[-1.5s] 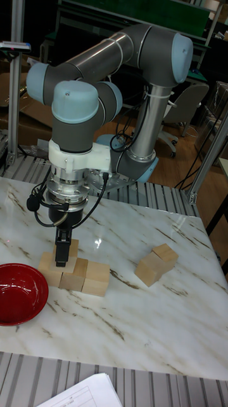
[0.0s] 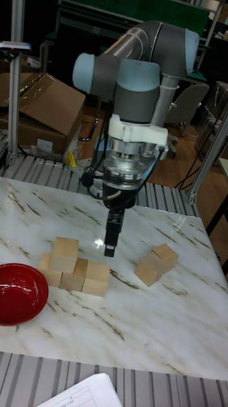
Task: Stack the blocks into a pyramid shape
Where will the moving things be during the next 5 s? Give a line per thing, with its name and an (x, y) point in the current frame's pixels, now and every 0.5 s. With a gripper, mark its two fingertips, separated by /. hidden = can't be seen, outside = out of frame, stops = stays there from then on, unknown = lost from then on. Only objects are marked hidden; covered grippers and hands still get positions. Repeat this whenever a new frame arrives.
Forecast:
black two-finger gripper: (109, 255)/(111, 243) (112, 253)/(114, 245) (115, 250)/(116, 247) (119, 250)/(119, 248) (123, 251)/(124, 249) (123, 252)/(125, 251) (120, 254)/(121, 254) (116, 256)/(118, 256) (113, 252)/(115, 253) (111, 249)/(113, 250) (106, 249)/(108, 249)

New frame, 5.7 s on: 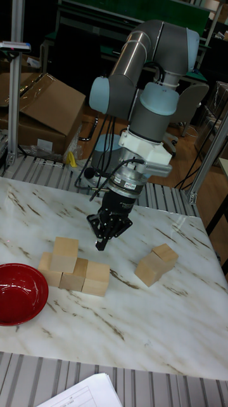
black two-finger gripper: (99, 249)/(102, 249) (105, 253)/(107, 253) (112, 257)/(114, 256) (126, 260)/(127, 259) (140, 263)/(141, 261) (150, 265)/(150, 264) (158, 268)/(157, 267) (163, 269)/(161, 267) (156, 259)/(154, 258) (157, 260)/(155, 259) (160, 262)/(158, 261)

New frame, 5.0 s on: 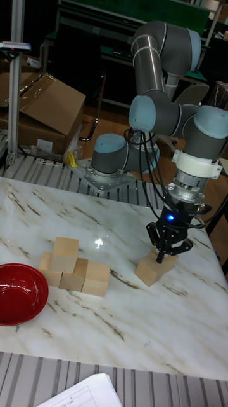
black two-finger gripper: (160, 262)/(158, 261) (161, 264)/(159, 263) (163, 265)/(161, 264) (164, 269)/(162, 268) (165, 277)/(163, 275) (165, 281)/(163, 280) (165, 285)/(163, 284) (165, 289)/(163, 287) (162, 288)/(161, 287) (161, 287)/(160, 285) (162, 284)/(161, 282)

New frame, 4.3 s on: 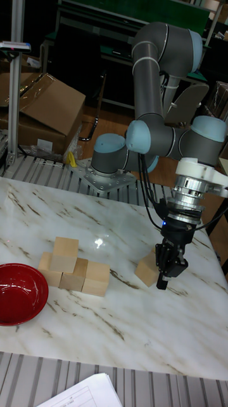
light wooden cube: (150, 269) (150, 269) (150, 269) (150, 269) (150, 269) (150, 269) (150, 269) (149, 268) (147, 267) (146, 266) (146, 266)
black two-finger gripper: (161, 288)/(160, 286) (162, 285)/(160, 283) (162, 282)/(161, 280) (162, 279)/(161, 277) (162, 279)/(160, 277) (164, 279)/(163, 277) (168, 279)/(167, 277) (169, 279)/(168, 277) (165, 278)/(164, 276) (163, 277)/(162, 275) (161, 275)/(161, 273)

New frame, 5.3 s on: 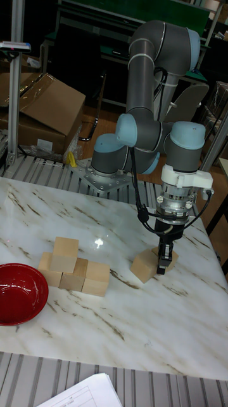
light wooden cube: (145, 266) (144, 265) (142, 264) (140, 263) (138, 261) (136, 260) stops
black two-finger gripper: (161, 273)/(161, 271) (159, 272)/(159, 270) (157, 271)/(157, 269) (155, 271)/(155, 269) (152, 275)/(153, 273) (151, 273)/(151, 271) (148, 271)/(149, 269) (144, 268)/(145, 266) (142, 267)/(145, 264) (142, 268)/(150, 260) (142, 269)/(154, 257)

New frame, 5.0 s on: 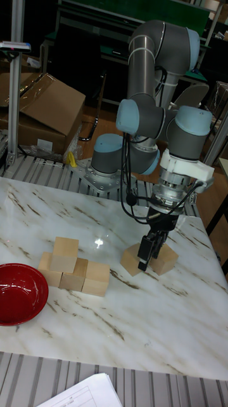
light wooden cube: (136, 259) (136, 259) (136, 259) (136, 259) (136, 259) (136, 259) (135, 260) (135, 260) (135, 262) (136, 264) (136, 266)
black two-finger gripper: (142, 269)/(154, 257) (138, 265)/(150, 252) (134, 261)/(147, 247) (131, 260)/(145, 245) (127, 260)/(145, 245) (126, 262)/(144, 247) (127, 263)/(144, 249) (128, 264)/(143, 251) (129, 265)/(143, 253) (130, 267)/(144, 255) (131, 269)/(144, 257)

